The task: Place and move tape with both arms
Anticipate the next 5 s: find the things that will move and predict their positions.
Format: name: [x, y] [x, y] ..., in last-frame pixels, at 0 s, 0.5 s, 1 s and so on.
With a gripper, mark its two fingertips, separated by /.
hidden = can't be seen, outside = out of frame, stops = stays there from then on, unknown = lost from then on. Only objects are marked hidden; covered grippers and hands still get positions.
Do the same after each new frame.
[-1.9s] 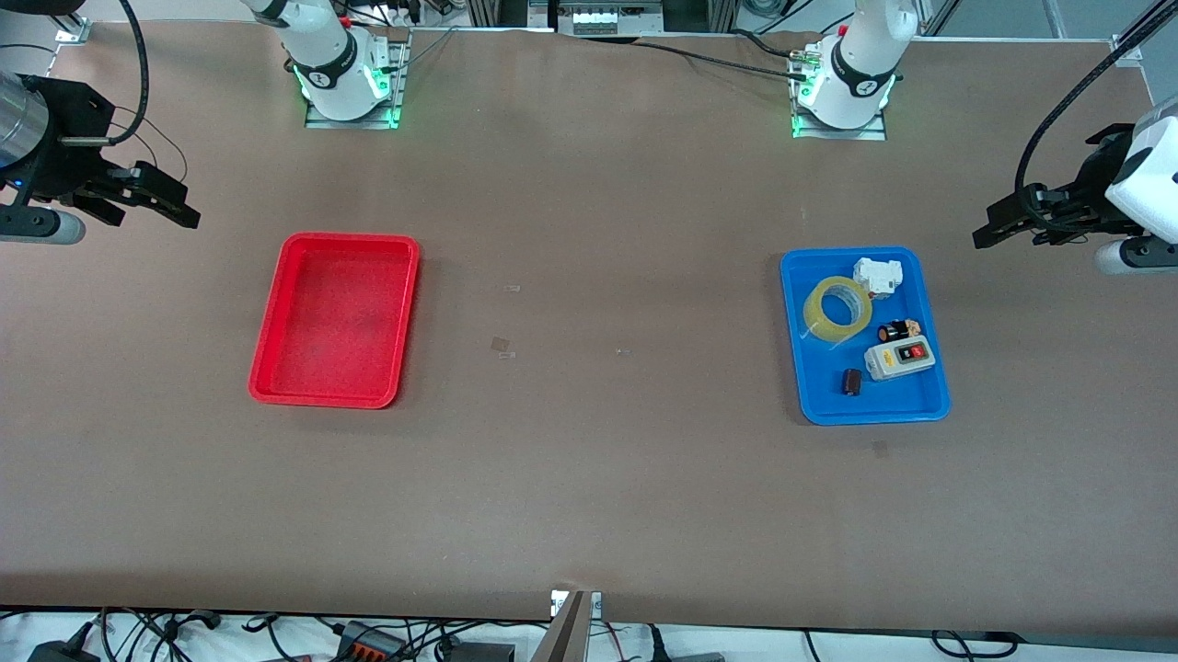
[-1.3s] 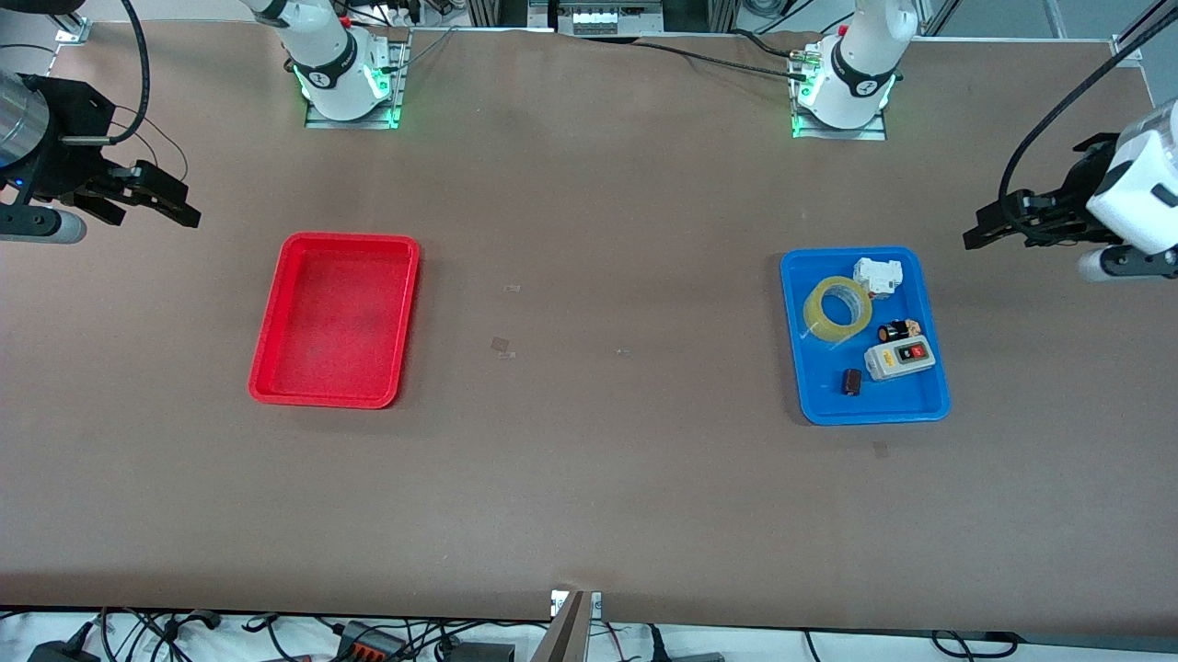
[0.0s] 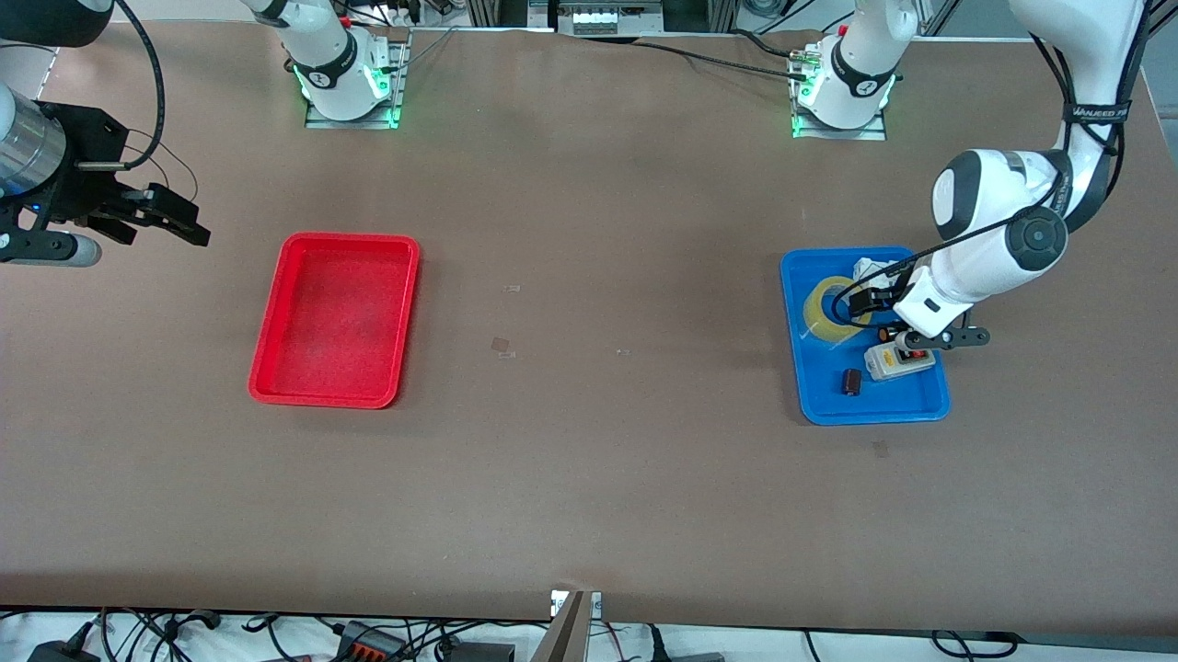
yellow tape roll: [837, 309] [837, 309] [837, 309] [841, 313] [844, 317] [790, 307] [689, 288] [600, 273] [565, 273] stops
robot's left gripper: [855, 311]/[905, 308] [842, 309]/[889, 305] [834, 309]/[879, 305] [845, 309]/[864, 308] [860, 316]/[871, 315] [823, 308]/[835, 307] [714, 285]/[726, 283] [607, 264]/[619, 263] [578, 267]/[589, 265] [565, 273]/[589, 269] [581, 287]/[629, 274]
robot's right gripper: [123, 232]/[195, 236] [126, 234]/[197, 238] [126, 234]/[198, 238] [126, 234]/[198, 238] [127, 237]/[198, 240] [128, 237]/[199, 241] [130, 239]/[200, 243] [131, 242]/[202, 245] [135, 244]/[204, 248] [139, 246]/[209, 249] [206, 252]/[275, 249]

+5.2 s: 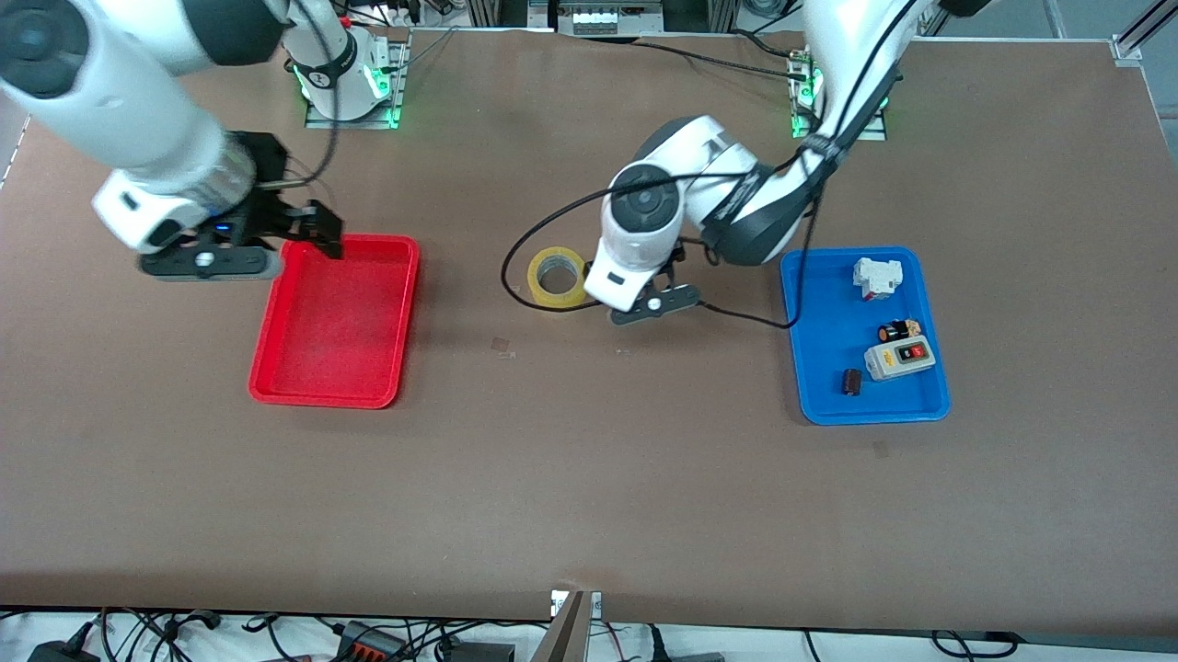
yellow tape roll: [560, 279] [560, 279] [560, 279] [560, 279] [560, 279] [555, 282] [544, 285] [443, 295] [398, 297] [358, 298] [341, 298]
robot's left gripper: [606, 281]/[658, 265] [719, 293]/[778, 274] [852, 301]/[915, 279] [942, 295]/[1007, 275] [1000, 274]/[1070, 261] [982, 255]/[1051, 246] [963, 245]/[1033, 241] [971, 241]/[1042, 236] [964, 240]/[1035, 236] stops
robot's right gripper: [264, 252]/[332, 251] [404, 254]/[464, 254] [481, 269]/[533, 271] [506, 270]/[553, 271] [510, 275]/[555, 276] [517, 277]/[548, 278] [518, 282]/[527, 283] [414, 292]/[424, 293] [336, 291]/[346, 292] [310, 298]/[320, 298] [311, 300]/[320, 300]

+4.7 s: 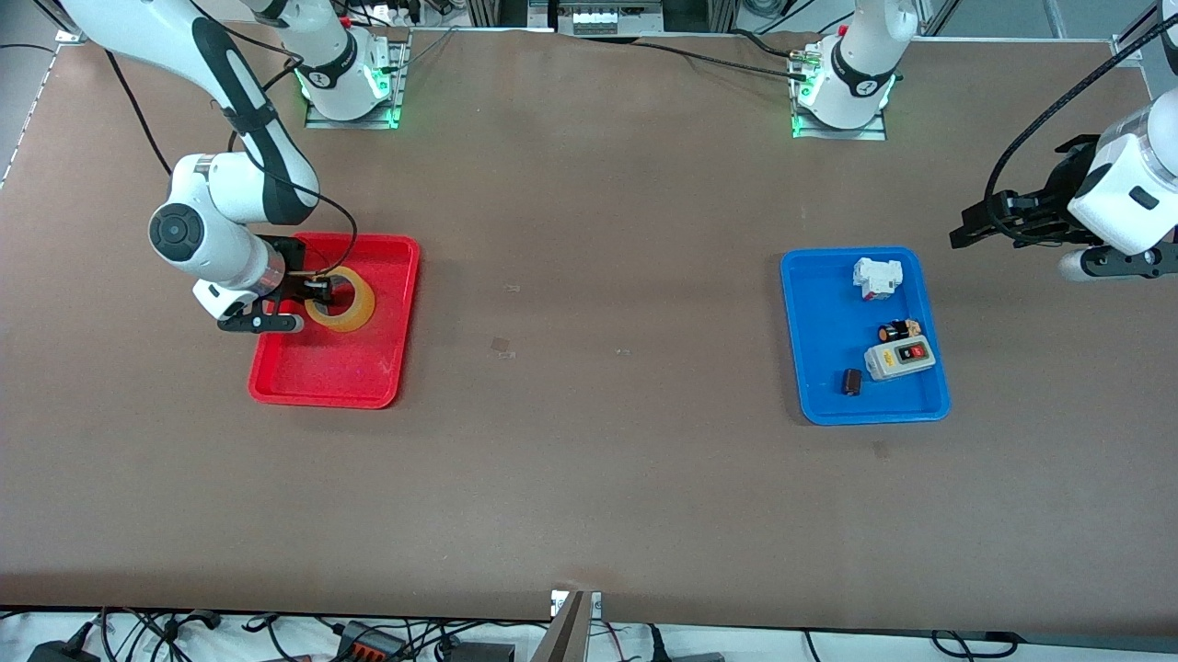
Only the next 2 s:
robot's right gripper: [309, 299]/[319, 300] [306, 300]/[322, 299] [269, 308]/[316, 308] [229, 308]/[282, 308] [157, 279]/[221, 278]

